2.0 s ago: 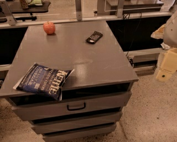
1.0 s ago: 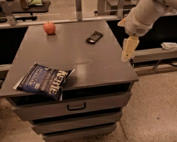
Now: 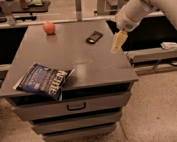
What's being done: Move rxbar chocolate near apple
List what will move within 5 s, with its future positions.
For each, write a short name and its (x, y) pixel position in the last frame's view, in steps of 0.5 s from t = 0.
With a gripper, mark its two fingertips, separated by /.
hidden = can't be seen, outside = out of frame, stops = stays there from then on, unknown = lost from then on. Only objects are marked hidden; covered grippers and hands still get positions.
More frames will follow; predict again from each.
black chocolate RXBAR: (94, 37) (94, 37) (94, 37) (94, 37) (94, 37) (94, 37) (94, 37) (94, 37) (94, 35) stops
robot gripper with yellow fingers: (113, 52)/(111, 19) (104, 47)/(108, 19) (95, 42)/(104, 19) (89, 39)/(101, 21) (86, 40)/(99, 25) (87, 42)/(100, 26) (87, 43)/(98, 29) (88, 41)/(94, 31) (91, 33)/(93, 28) (94, 26)/(93, 24) (93, 27)/(92, 24)

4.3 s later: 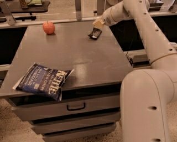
black chocolate RXBAR: (95, 34) (95, 34) (95, 34) (95, 34) (95, 34) (95, 34) (95, 34) (95, 34) (93, 35) (93, 32) (88, 29)
robot gripper with yellow fingers: (94, 26)/(93, 24) (93, 26)/(92, 24) (92, 27)/(90, 24) (88, 29)/(86, 27) (86, 32)/(90, 27) (86, 36)/(97, 25) (87, 38)/(100, 26) (87, 39)/(99, 28) (88, 39)/(95, 31) (90, 34)/(91, 30) (85, 31)/(84, 28)

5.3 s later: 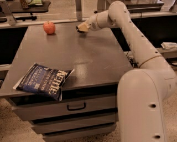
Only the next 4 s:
black chocolate RXBAR: (82, 28) (73, 29) (68, 30) (65, 31) (63, 31) (62, 32) stops
robot gripper with yellow fingers: (79, 29)/(78, 26) (70, 31)/(69, 28) (65, 32)/(64, 29) (63, 33)/(62, 30) (60, 34)/(59, 31) (57, 37)/(60, 24) (54, 41)/(61, 17) (63, 37)/(73, 11) (77, 28)/(90, 2)

